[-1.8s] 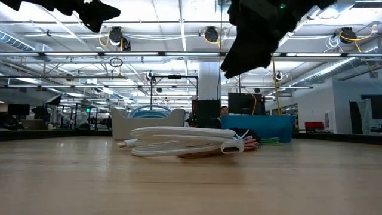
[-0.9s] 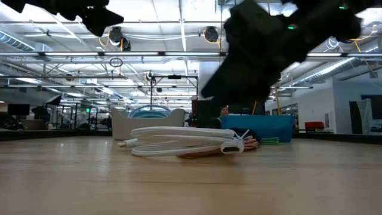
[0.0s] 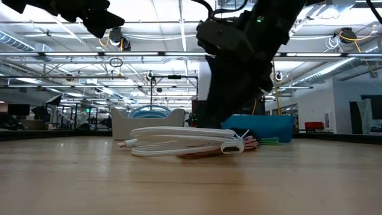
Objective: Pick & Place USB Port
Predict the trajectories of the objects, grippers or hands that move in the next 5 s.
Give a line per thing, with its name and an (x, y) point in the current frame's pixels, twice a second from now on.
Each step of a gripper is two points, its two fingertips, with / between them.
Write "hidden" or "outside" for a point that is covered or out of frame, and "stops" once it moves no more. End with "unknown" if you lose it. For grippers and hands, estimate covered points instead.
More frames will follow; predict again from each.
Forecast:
white coiled cable: (182, 142) (182, 142) (184, 140) (183, 135) (181, 122) (178, 111) (175, 100) (164, 83) (158, 93) (142, 108) (142, 111)
light grey bin: (148, 125) (148, 125) (148, 125) (148, 125) (148, 125) (148, 125) (148, 125) (148, 125) (148, 125) (140, 125) (140, 125)
robot's left gripper: (123, 22)/(108, 7) (123, 22)/(108, 7) (123, 22)/(108, 7) (123, 23)/(109, 8) (123, 23)/(109, 8) (125, 25)/(113, 12) (128, 33)/(123, 22) (124, 29)/(119, 18) (124, 28)/(120, 18) (125, 33)/(121, 23) (124, 35)/(120, 25)
robot's right gripper: (212, 115)/(223, 118) (212, 116)/(225, 118) (218, 137)/(231, 139) (217, 135)/(223, 137) (209, 128)/(209, 128) (191, 83)/(191, 83) (185, 68)/(185, 68) (175, 67)/(175, 67) (169, 69)/(169, 69) (152, 93)/(152, 92) (154, 96)/(155, 95)

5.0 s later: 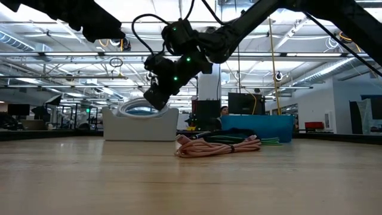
white coiled cable: (142, 111) (149, 112) (148, 115) stops
pink bundled cable: (217, 147) (217, 147) (217, 147) (217, 147) (217, 147) (217, 147) (217, 147) (217, 147) (221, 138) (239, 64) (258, 92)
robot's left gripper: (124, 35)/(120, 25) (124, 34)/(120, 25) (124, 34)/(120, 25) (124, 35)/(120, 25) (123, 38)/(119, 28) (124, 30)/(117, 17) stops
robot's right gripper: (154, 96)/(155, 95) (161, 96)/(161, 96) (163, 102)/(164, 101) (155, 84)/(159, 80) (169, 34)/(178, 32) (209, 76)/(212, 75) (231, 118)/(227, 116) (232, 161)/(226, 152) (217, 136)/(217, 136) (240, 50)/(241, 49) (253, 97)/(253, 97)

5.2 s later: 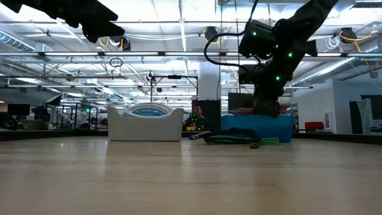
black coiled cable: (228, 137) (228, 137) (228, 137) (228, 137) (229, 137) (236, 134) (208, 97) (176, 66) (151, 67) (153, 66) (150, 79)
robot's left gripper: (123, 31)/(116, 19) (123, 32)/(117, 19) (123, 33)/(116, 20) (122, 33)/(115, 20) (123, 33)/(115, 20) (123, 33)/(116, 20) (123, 32)/(116, 19) (130, 24)/(125, 9) (149, 54)/(144, 41) (150, 55)/(151, 55) (144, 75)/(144, 75)
robot's right gripper: (255, 105)/(255, 105) (249, 104)/(250, 98) (230, 77)/(237, 77) (251, 108)/(262, 104) (240, 137)/(251, 133) (242, 129)/(243, 129) (217, 69)/(217, 69) (186, 57)/(186, 57) (162, 46)/(162, 45) (173, 37)/(177, 33) outside

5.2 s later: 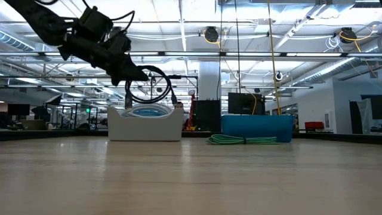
black coiled cable: (149, 87) (149, 104) (144, 106) (144, 106) (143, 109) stops
green bundled cable: (244, 140) (244, 140) (244, 140) (244, 140) (244, 140) (244, 140) (244, 140) (244, 140) (246, 125) (249, 101) (252, 86)
robot's left gripper: (147, 78)/(147, 77) (150, 99)/(150, 99) (145, 104)/(145, 103) (143, 106)/(144, 106) (145, 105)/(148, 103) (142, 71)/(145, 67) (131, 28)/(124, 17) (129, 35)/(123, 26) (122, 46)/(115, 36) stops
robot's right gripper: outside outside outside outside outside outside (221, 51)/(230, 46) (239, 105)/(241, 103) (247, 143)/(246, 138) (254, 132)/(254, 131) (249, 85)/(249, 85)

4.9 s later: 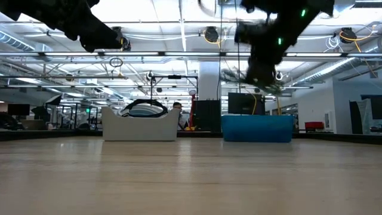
black coiled cable: (143, 112) (143, 112) (143, 112) (143, 112) (140, 112) (138, 112) (143, 113) (146, 113) (148, 113) (150, 113) (151, 113)
green bundled cable: (252, 82) (253, 105) (254, 118) hidden hidden hidden hidden hidden hidden hidden hidden
light blue coiled cable: (142, 121) (142, 121) (142, 121) (142, 121) (137, 121) (134, 121) (140, 121) (144, 121) (145, 121) (147, 121) (149, 122)
light grey bin: (140, 125) (140, 125) (140, 125) (140, 125) (134, 125) (130, 125) (137, 125) (141, 125) (143, 125) (145, 125) (147, 125)
robot's left gripper: (121, 45)/(116, 36) (119, 49)/(114, 41) (119, 50)/(114, 42) (114, 91)/(114, 91) (125, 136)/(125, 136) (128, 135)/(128, 135) (140, 140)/(140, 140) (146, 135)/(146, 135) (151, 130)/(151, 130) (140, 120)/(140, 120) (137, 121)/(137, 121)
robot's right gripper: (245, 77)/(245, 77) (257, 108)/(257, 108) (238, 88)/(241, 80) (232, 71)/(233, 70) (259, 104)/(259, 104) (249, 96)/(249, 96) (245, 93)/(245, 93) stops

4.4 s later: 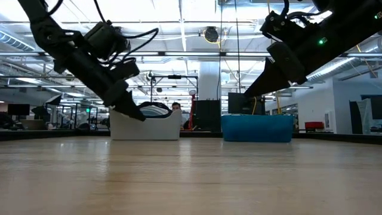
robot's left gripper: (145, 119)/(145, 119) (137, 122)/(137, 122) (136, 131)/(136, 131) (139, 134)/(139, 134) (143, 126)/(143, 126) (138, 71)/(138, 71) (128, 62)/(128, 62) (128, 62)/(128, 62) (125, 68)/(125, 68) (124, 72)/(124, 72) (123, 73)/(123, 73)
robot's right gripper: (247, 92)/(247, 92) (247, 91)/(247, 91) (247, 91)/(247, 91) (247, 91)/(247, 91) (247, 93)/(247, 93) (273, 123)/(273, 123) (273, 139)/(273, 139) (261, 133)/(261, 133) (253, 134)/(253, 134) (268, 134)/(268, 134) (290, 129)/(290, 129)

